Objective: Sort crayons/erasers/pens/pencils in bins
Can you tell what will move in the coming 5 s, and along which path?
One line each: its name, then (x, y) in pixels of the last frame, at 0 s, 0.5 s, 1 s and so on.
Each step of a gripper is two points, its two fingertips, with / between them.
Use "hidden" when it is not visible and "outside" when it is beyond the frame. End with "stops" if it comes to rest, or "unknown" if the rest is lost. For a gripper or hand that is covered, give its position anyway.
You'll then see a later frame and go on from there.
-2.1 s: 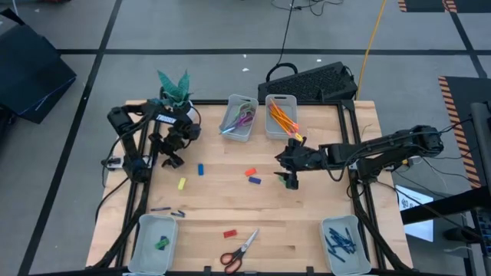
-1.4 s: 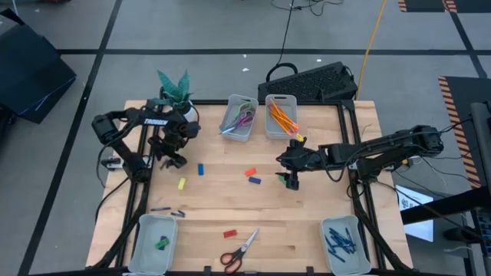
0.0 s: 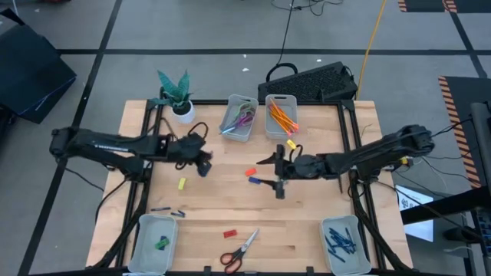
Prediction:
robot's left gripper: (212, 155)/(213, 156) (243, 165)/(243, 167) (248, 170)/(248, 172) (245, 173)/(244, 177) (236, 172)/(235, 183) (236, 184)/(234, 195) (241, 212)/(239, 223) (228, 237)/(226, 249) (225, 215)/(226, 227) (228, 208)/(229, 219) (227, 209)/(228, 220)
robot's right gripper: (257, 179)/(257, 163) (242, 175)/(245, 161) (243, 175)/(243, 169) (247, 175)/(247, 174) (295, 206)/(295, 205) (339, 240)/(340, 238) (342, 231)/(343, 227) (271, 240)/(267, 231) (246, 245)/(239, 238) (248, 247)/(242, 241) (251, 252)/(244, 246)

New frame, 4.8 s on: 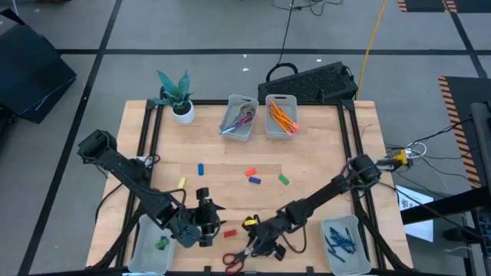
red-handled scissors: (241, 253) (242, 254) (252, 244) (258, 220) (256, 189) (255, 161) (255, 147) (251, 127) (244, 98) (240, 110) (240, 116)
robot's left gripper: (227, 209)/(227, 220) (227, 209)/(228, 220) (229, 206)/(230, 217) (234, 199)/(236, 212) (246, 195)/(245, 215) (249, 154)/(254, 175) (257, 134)/(261, 145) (263, 127)/(264, 129) (245, 94)/(247, 95) (237, 112)/(238, 113) (241, 115)/(243, 116)
robot's right gripper: (253, 253)/(247, 247) (253, 245)/(249, 241) (261, 238)/(258, 236) (269, 211)/(267, 208) (265, 192)/(265, 189) (262, 164)/(264, 161) (260, 150)/(262, 147) (264, 151)/(270, 144) (276, 167)/(284, 158) (256, 180)/(258, 173) (259, 183)/(260, 175)

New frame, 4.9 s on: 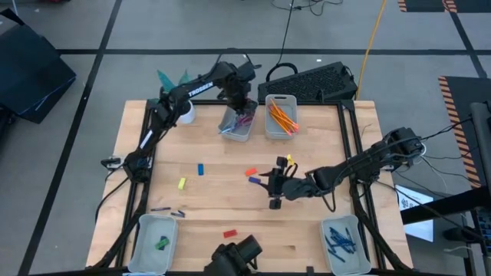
purple eraser: (255, 180) (255, 180) (255, 180) (255, 180) (254, 182) (254, 191) (258, 195) (257, 196) (254, 200) (224, 209) hidden
robot's left gripper: (241, 113)/(243, 114) (237, 111)/(242, 114) (232, 111)/(236, 119) (234, 157)/(234, 167) (233, 183)/(232, 192) (234, 195)/(233, 204) (252, 192)/(250, 204) (263, 193)/(262, 200) (261, 199)/(261, 200) (228, 205)/(228, 207) (172, 241)/(173, 242)
robot's right gripper: (257, 182)/(259, 175) (258, 187)/(260, 177) (253, 184)/(255, 175) (254, 184)/(256, 178) (261, 185)/(262, 181) (253, 191)/(254, 187) (257, 196)/(256, 193) (258, 201)/(257, 198) (258, 200)/(256, 196) (257, 200)/(254, 188) (256, 198)/(254, 186)

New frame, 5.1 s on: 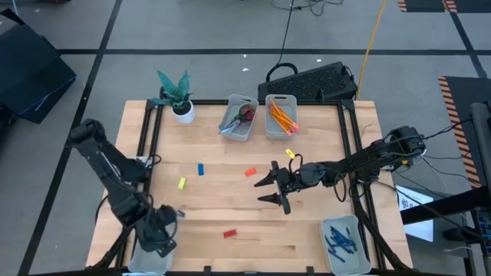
red eraser: (230, 233) (230, 233) (230, 233) (230, 233) (230, 233) (230, 233) (231, 231) (232, 222) (232, 211) (231, 200) (227, 193)
robot's left gripper: (164, 244)/(164, 244) (149, 238)/(152, 240) (157, 234)/(162, 243) (194, 194)/(198, 206) (204, 187)/(208, 198) (207, 184)/(211, 196) (217, 191)/(219, 204) (222, 191)/(225, 199) (226, 190)/(229, 203) (230, 192)/(231, 203) (231, 193)/(232, 197)
robot's right gripper: (257, 199)/(254, 187) (256, 219)/(253, 205) (229, 236)/(225, 224) (224, 236)/(221, 224) (228, 241)/(224, 229) (229, 236)/(227, 228) (229, 231)/(228, 227) (231, 217)/(231, 214) (234, 207)/(234, 204) (231, 200)/(231, 197) (226, 196)/(226, 192)

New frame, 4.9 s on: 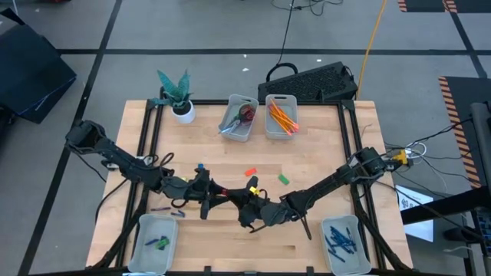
red eraser: (227, 193) (228, 193) hidden hidden hidden hidden hidden (160, 228) stops
green eraser: (284, 179) (284, 179) (284, 179) (284, 179) (284, 179) hidden hidden (284, 179) (283, 180) (274, 190) (260, 195)
robot's left gripper: (231, 192)/(231, 199) (233, 192)/(233, 193) (178, 228)/(179, 229) (152, 240)/(153, 241) (147, 232)/(154, 240) (190, 196)/(194, 206) (212, 172)/(220, 187) (214, 168)/(221, 180) (217, 171)/(223, 181) (234, 178)/(239, 186) (253, 189)/(253, 199)
robot's right gripper: (226, 194)/(227, 191) (227, 202)/(229, 194) (246, 215)/(247, 200) (254, 208)/(255, 193) (252, 181)/(255, 167) (262, 170)/(268, 160) (274, 185)/(280, 175) (276, 181)/(282, 172) (279, 181)/(283, 177) (269, 189)/(270, 185) (253, 198)/(253, 195)

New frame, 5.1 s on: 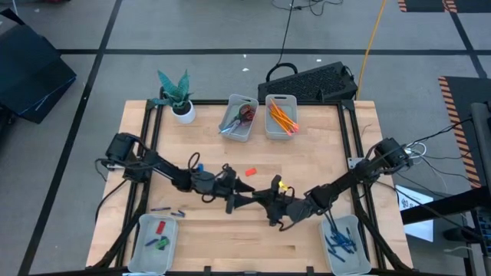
green eraser: (257, 195) (256, 195) (254, 186) hidden hidden hidden (154, 248) stops
orange eraser: (250, 172) (250, 172) (250, 172) (250, 172) (250, 172) (250, 172) (250, 172) (254, 173) (258, 175) (255, 178) (253, 183)
robot's left gripper: (255, 190)/(255, 201) (259, 192)/(259, 197) (257, 188)/(257, 189) (201, 215)/(201, 216) (153, 240)/(154, 241) (141, 230)/(147, 238) (168, 217)/(173, 227) (203, 187)/(208, 197) (223, 172)/(228, 179) (242, 172)/(244, 179) (249, 178)/(250, 187)
robot's right gripper: (252, 197)/(252, 194) (251, 195)/(251, 192) (251, 205)/(252, 195) (257, 217)/(259, 203) (256, 214)/(258, 200) (242, 186)/(241, 173) (246, 179)/(243, 169) (255, 179)/(255, 176) (254, 179)/(253, 176) (247, 174)/(247, 171) (247, 184)/(247, 181)

